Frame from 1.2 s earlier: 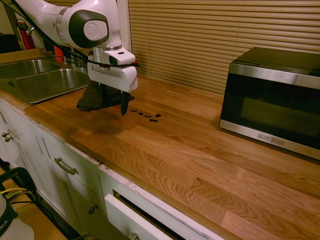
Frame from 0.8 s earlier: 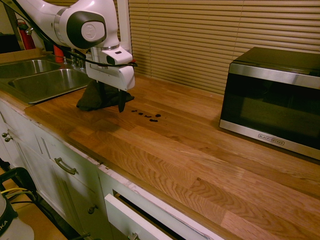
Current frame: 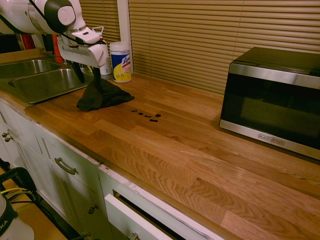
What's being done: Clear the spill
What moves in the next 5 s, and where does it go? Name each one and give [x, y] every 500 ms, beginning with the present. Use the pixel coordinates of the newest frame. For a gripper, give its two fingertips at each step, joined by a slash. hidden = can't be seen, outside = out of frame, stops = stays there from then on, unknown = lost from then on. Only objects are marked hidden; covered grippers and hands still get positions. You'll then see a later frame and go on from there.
dark cloth: [103, 95] [103, 95] [103, 95] [103, 95] [103, 96] [108, 97] [117, 100] [133, 106] [153, 114] [161, 117] [143, 112]
robot gripper: [82, 83]/[100, 91] [89, 83]/[103, 90] [95, 85]/[106, 89] [99, 87]/[106, 91] [103, 89]/[106, 91] [111, 89]/[114, 90] [122, 91]/[125, 92] [138, 97]/[142, 98] [159, 103]/[163, 105] [166, 106]/[170, 108] [145, 100]/[148, 102]

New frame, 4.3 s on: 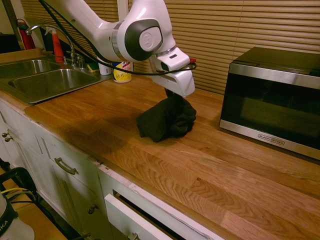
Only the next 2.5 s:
dark cloth: [166, 119] [149, 114] [131, 109] [114, 103] [101, 98] [94, 95]
robot gripper: [174, 108]/[178, 110] [152, 102]/[156, 104] [130, 96]/[134, 97] [110, 90]/[114, 92] [95, 88]/[99, 89] [89, 86]/[92, 88]

